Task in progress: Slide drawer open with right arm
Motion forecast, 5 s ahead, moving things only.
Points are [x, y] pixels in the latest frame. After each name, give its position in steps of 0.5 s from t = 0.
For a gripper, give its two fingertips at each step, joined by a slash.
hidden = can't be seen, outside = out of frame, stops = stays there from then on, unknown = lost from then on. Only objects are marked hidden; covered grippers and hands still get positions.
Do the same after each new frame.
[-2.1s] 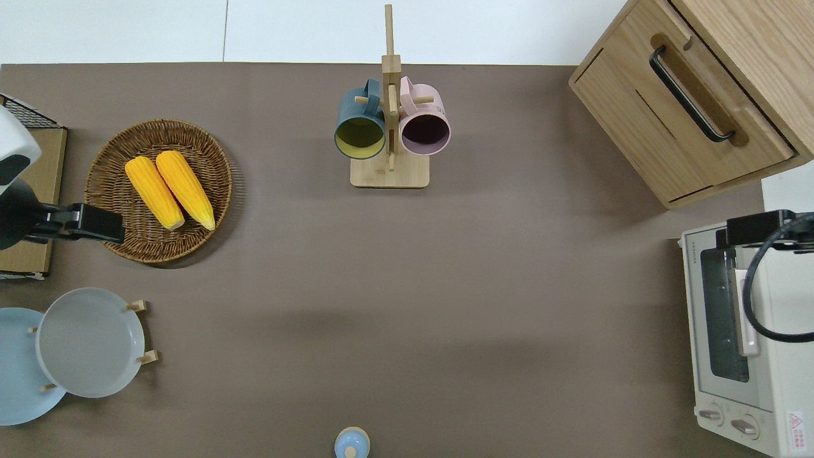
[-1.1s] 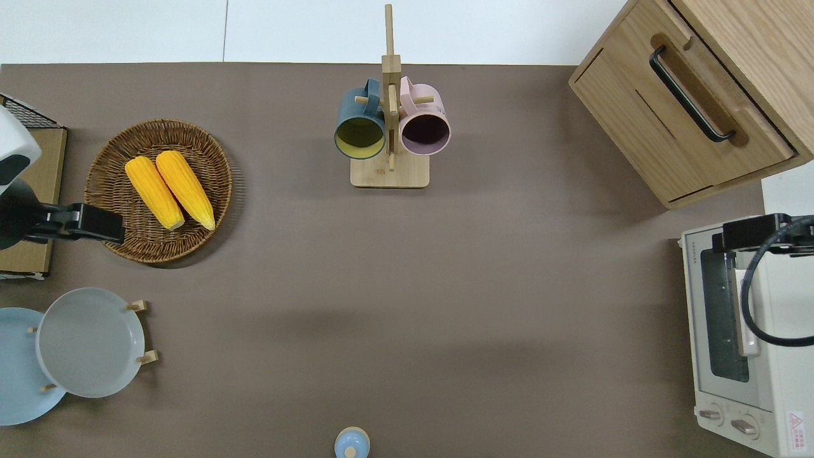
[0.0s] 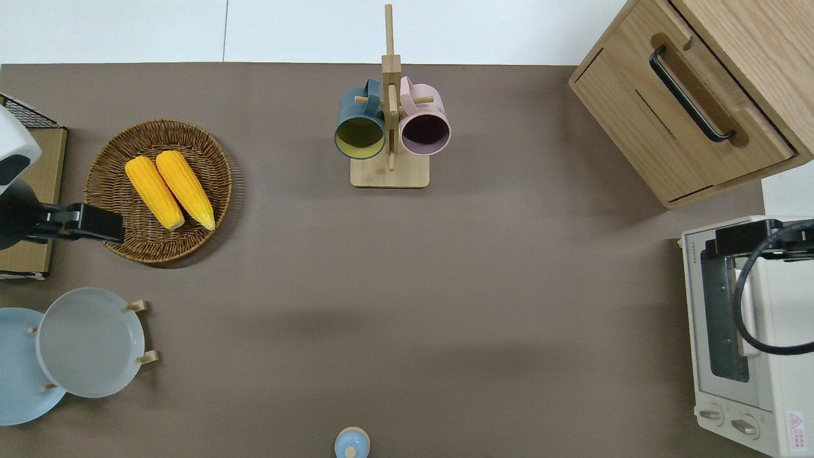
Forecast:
robot's right gripper: [776, 253]/[704, 252] [782, 243]/[697, 255] [791, 217]/[701, 239] [755, 192]/[675, 219] [677, 166]/[622, 197] [657, 127]/[616, 161] [671, 91]/[633, 127] [668, 76]/[636, 112] [692, 63]/[659, 99] [705, 66]/[668, 98] [704, 72]/[685, 88]

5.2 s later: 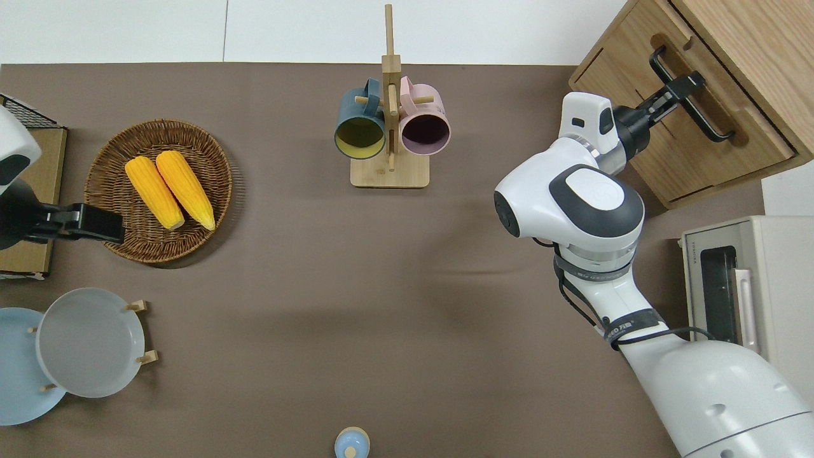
wooden drawer with black handle: [766, 48] [766, 48] [766, 48] [766, 48] [756, 54] [725, 73] [701, 89] [670, 110] [647, 127] [642, 133] [642, 134]
robot's right gripper: [703, 72]/[690, 84] [703, 72]/[690, 84] [692, 73]/[676, 87] [688, 73]/[681, 79] [672, 83]/[665, 89] [630, 110]/[625, 115] [589, 136]/[585, 141] [553, 161]/[549, 165] [550, 163]/[545, 167] [538, 159]/[521, 181] [521, 165]/[493, 186]

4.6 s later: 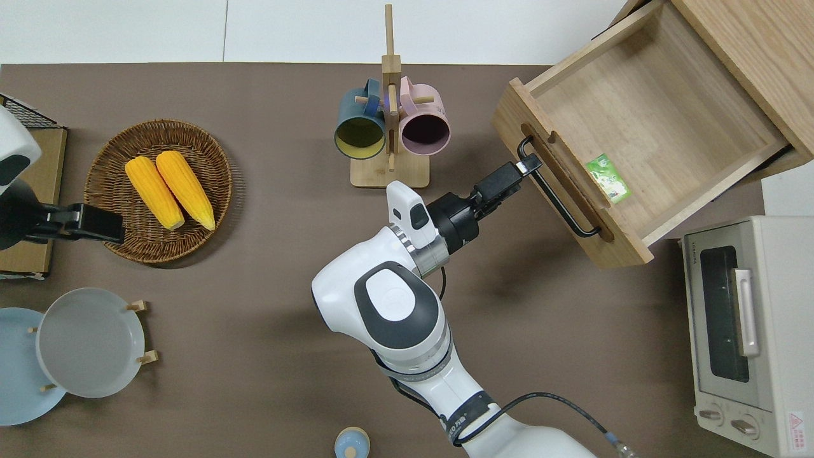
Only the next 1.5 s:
robot's right gripper: [539, 157]/[520, 180] [517, 170]/[484, 191] [556, 192]/[490, 205] [674, 203]/[591, 201]

